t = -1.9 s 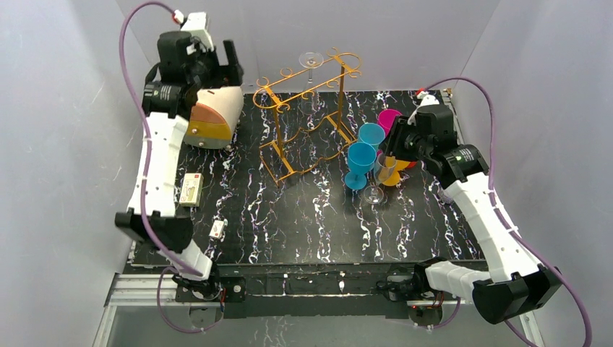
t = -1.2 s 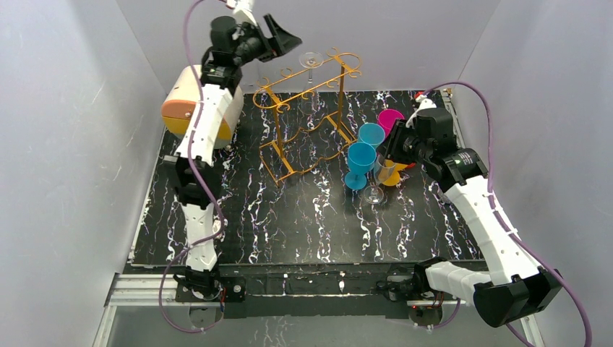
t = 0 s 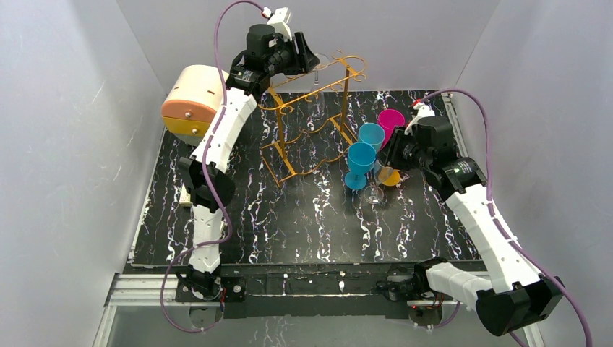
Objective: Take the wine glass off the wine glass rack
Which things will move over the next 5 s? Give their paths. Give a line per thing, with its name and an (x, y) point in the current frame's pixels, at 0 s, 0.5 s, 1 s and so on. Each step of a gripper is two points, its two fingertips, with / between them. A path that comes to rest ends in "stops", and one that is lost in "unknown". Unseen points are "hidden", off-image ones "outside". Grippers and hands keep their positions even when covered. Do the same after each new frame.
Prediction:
clear wine glass: (316, 91) (319, 92) (318, 91) (317, 91) (318, 92) (319, 93) (321, 90) (324, 83) (320, 77) (309, 70) (297, 64)
robot's left gripper: (307, 62)/(319, 61) (308, 61)/(317, 60) (308, 63)/(316, 61) (313, 60)/(316, 60) (312, 61)/(314, 60) (315, 62)/(318, 61) (316, 61)/(317, 61) (314, 58)/(315, 58) (308, 54)/(308, 54) (306, 42)/(307, 41) (291, 38)/(292, 38)
robot's right gripper: (377, 154)/(384, 155) (372, 156)/(379, 157) (365, 142)/(371, 143) (355, 117)/(362, 118) (353, 117)/(359, 119) (352, 114)/(359, 116) (352, 113)/(359, 115) (349, 110)/(356, 112) (343, 102)/(349, 105) stops

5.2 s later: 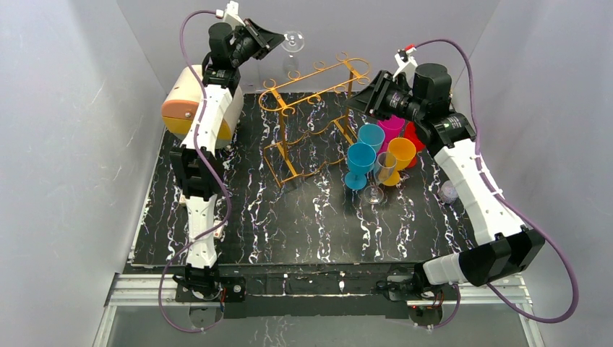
clear wine glass: (291, 60) (259, 65) (243, 91) (243, 119) (250, 149) (272, 179) (278, 183) (283, 184) (287, 180) (293, 174) (296, 174)
robot's left gripper: (284, 37)/(285, 36) (250, 40)/(251, 40) (233, 66)/(234, 65) (232, 92)/(232, 92) (241, 131)/(242, 130) (268, 158)/(269, 157) (274, 160)/(275, 160) (277, 163)/(278, 163) (286, 180)/(290, 179) (290, 188)/(294, 188) (298, 185)/(300, 184)
robot's right gripper: (345, 102)/(351, 104) (347, 109)/(353, 111) (350, 120)/(355, 122) (345, 137)/(350, 140) (330, 152)/(336, 157) (305, 162)/(311, 167) (291, 167)/(295, 172) (289, 169)/(289, 169) (293, 172)/(293, 172) (301, 168)/(301, 168) (300, 172)/(300, 172)

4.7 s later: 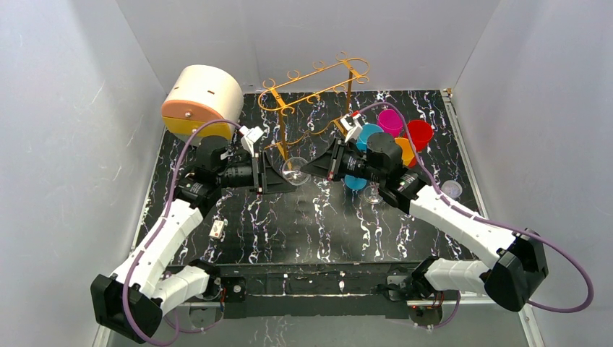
clear wine glass: (295, 172) (296, 175) (297, 175) (291, 176) (284, 172) (290, 178) (303, 189) (306, 192) (310, 196) (312, 196) (318, 188)
robot's left gripper: (290, 189)/(295, 188) (298, 184)/(301, 183) (300, 183)/(300, 183) (300, 185)/(301, 185) (294, 190)/(295, 191) (287, 194)/(287, 195) (284, 224)/(284, 226) (285, 229)/(285, 231) (285, 232)/(284, 234) (286, 233)/(285, 235) (288, 208)/(283, 241)
robot's right gripper: (302, 168)/(302, 168) (300, 172)/(300, 172) (301, 172)/(301, 172) (299, 175)/(301, 174) (301, 175)/(308, 172) (326, 154)/(346, 153) (333, 146)/(345, 150) (328, 154)/(329, 156) (329, 166)/(328, 168) (330, 172)/(329, 172) (330, 177)/(330, 177)

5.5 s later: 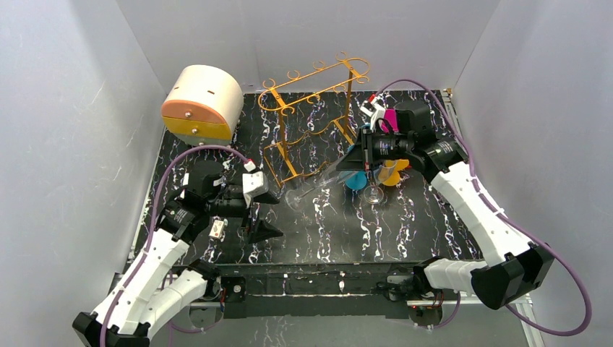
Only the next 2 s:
clear wine glass: (324, 180) (335, 181) (346, 175) (348, 179) (349, 180)
robot's left gripper: (279, 203)/(284, 233) (254, 181)/(277, 196) (222, 172)/(253, 172) (215, 166)/(247, 166) (201, 155)/(234, 152)
robot's right gripper: (337, 167)/(337, 167) (339, 181)/(339, 181) (344, 172)/(344, 172) (332, 175)/(348, 168) (332, 150)/(360, 142)

